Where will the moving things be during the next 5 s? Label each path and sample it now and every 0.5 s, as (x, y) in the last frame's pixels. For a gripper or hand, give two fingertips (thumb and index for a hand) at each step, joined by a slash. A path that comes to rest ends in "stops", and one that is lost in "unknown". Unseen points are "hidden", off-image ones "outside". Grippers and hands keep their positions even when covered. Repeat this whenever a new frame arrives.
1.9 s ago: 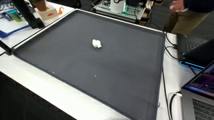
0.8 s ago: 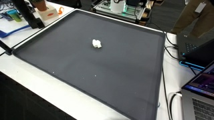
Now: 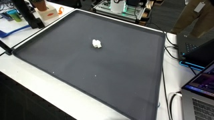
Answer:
gripper: (84, 1)/(97, 3) (89, 2)/(102, 4) (101, 9)/(113, 11) (100, 10)/(112, 12) (98, 16)/(110, 18) (96, 16)/(106, 22) (97, 17)/(108, 22) (104, 20)/(114, 25) (105, 20)/(115, 26) (104, 20)/(114, 26) (105, 23)/(114, 29)

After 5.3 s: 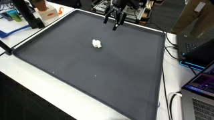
gripper: (105, 24)/(114, 31) (105, 25)/(113, 31) (97, 23)/(108, 29) (92, 24)/(104, 29) (95, 16)/(107, 22) (93, 15)/(106, 21) (92, 15)/(106, 20) (88, 22)/(102, 28) (88, 27)/(101, 33) (84, 35)/(98, 41) (85, 35)/(99, 40)

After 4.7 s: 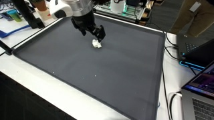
gripper: (85, 35)/(99, 41) (85, 36)/(99, 41) (83, 36)/(97, 42) (83, 41)/(96, 47) (85, 40)/(98, 46) (87, 39)/(100, 44) (83, 36)/(96, 42) (84, 29)/(98, 34) (87, 24)/(100, 29) (88, 25)/(100, 30) (92, 19)/(103, 23)

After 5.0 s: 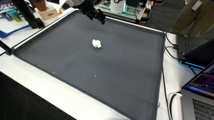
gripper: (92, 19)/(103, 23) (90, 26)/(100, 30) (90, 29)/(100, 34) (91, 26)/(101, 30) (87, 23)/(99, 28) (89, 12)/(104, 16) (89, 13)/(104, 17) (95, 12)/(110, 15) outside/(115, 2) outside outside

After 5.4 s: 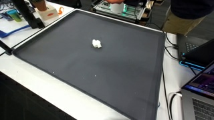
white plastic knife: hidden hidden hidden hidden (98, 3) (97, 6) (98, 13) (100, 18) (101, 24) (100, 29) (100, 33)
human hand on the left: (109, 0)/(106, 1) (110, 0)/(107, 1) (149, 0)/(146, 3) outside outside outside outside outside outside outside outside
gripper: outside outside outside outside outside (97, 2)/(98, 2) (99, 12)/(100, 13) (100, 15)/(101, 15) (103, 22)/(103, 22) (100, 28)/(100, 28) (102, 31)/(102, 31)

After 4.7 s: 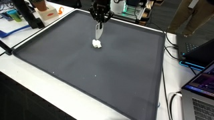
white dough lump: (97, 44) (97, 44) (97, 44) (97, 44) (97, 44) (97, 44) (97, 44) (97, 44) (96, 47) (93, 53) (92, 47)
white plastic knife: (99, 31) (101, 34) (100, 36) (100, 38) (99, 40) (100, 41) (100, 41) (100, 42) (99, 44) (96, 49) (97, 39)
gripper: (100, 28)/(100, 28) (102, 32)/(103, 32) (100, 33)/(101, 34) (101, 35)/(102, 35) (100, 37)/(100, 37) (100, 37)/(101, 38) (99, 37)/(100, 37) (100, 37)/(101, 37) (100, 40)/(100, 40) (97, 45)/(98, 45) (97, 33)/(98, 33)

